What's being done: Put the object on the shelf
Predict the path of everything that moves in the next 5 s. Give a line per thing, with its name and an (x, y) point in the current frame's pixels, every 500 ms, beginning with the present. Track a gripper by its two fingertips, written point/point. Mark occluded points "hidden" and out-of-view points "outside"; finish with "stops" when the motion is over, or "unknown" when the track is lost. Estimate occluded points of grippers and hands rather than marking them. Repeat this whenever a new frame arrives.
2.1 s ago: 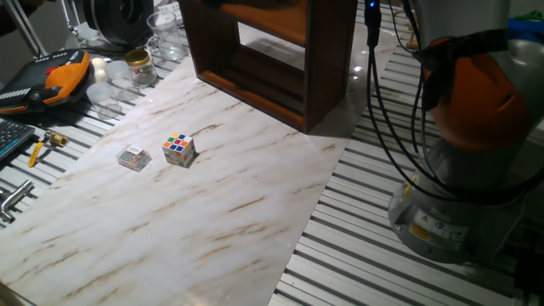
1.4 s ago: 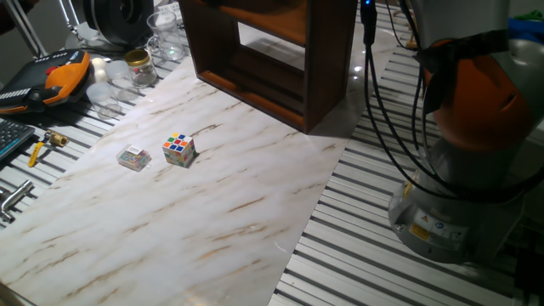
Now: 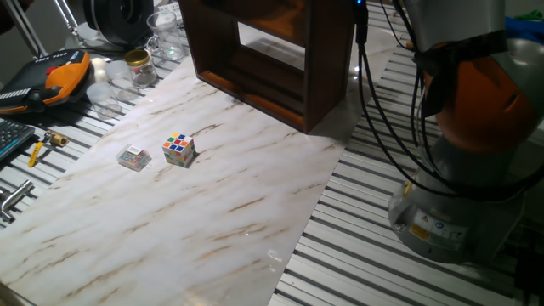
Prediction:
gripper: outside outside (188, 4)/(188, 4) (188, 24)/(188, 24) (190, 35)/(190, 35) (190, 35)/(190, 35) (190, 35)/(190, 35) (194, 52)/(194, 52) (203, 67)/(203, 67) (209, 73)/(209, 73) (213, 72)/(213, 72)

